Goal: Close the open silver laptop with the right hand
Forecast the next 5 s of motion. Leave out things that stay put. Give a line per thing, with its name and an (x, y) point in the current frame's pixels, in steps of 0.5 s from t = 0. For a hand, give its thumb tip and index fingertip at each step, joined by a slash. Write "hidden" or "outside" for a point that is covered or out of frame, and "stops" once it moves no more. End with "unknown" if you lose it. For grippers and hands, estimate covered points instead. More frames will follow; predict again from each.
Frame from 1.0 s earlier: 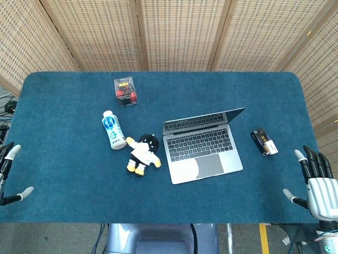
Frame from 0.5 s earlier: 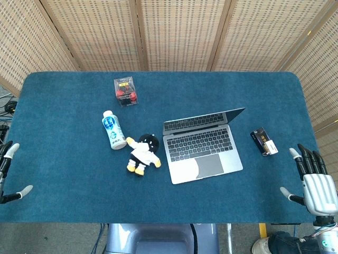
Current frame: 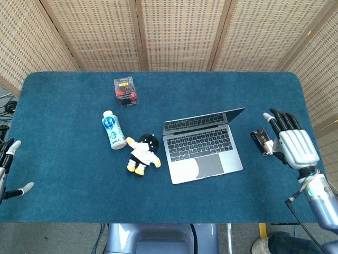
silver laptop: (202, 147) (202, 147) (202, 147) (203, 150) (203, 153) stops
right robot hand: (266, 150)/(264, 114) (234, 130)/(224, 105) (220, 131)/(208, 110) (221, 136)/(212, 120) (225, 150)/(216, 139) (229, 164)/(219, 154) (229, 169)/(220, 161) (227, 172)/(218, 165) (226, 172)/(217, 163) (234, 166)/(228, 144) (246, 161)/(246, 122)

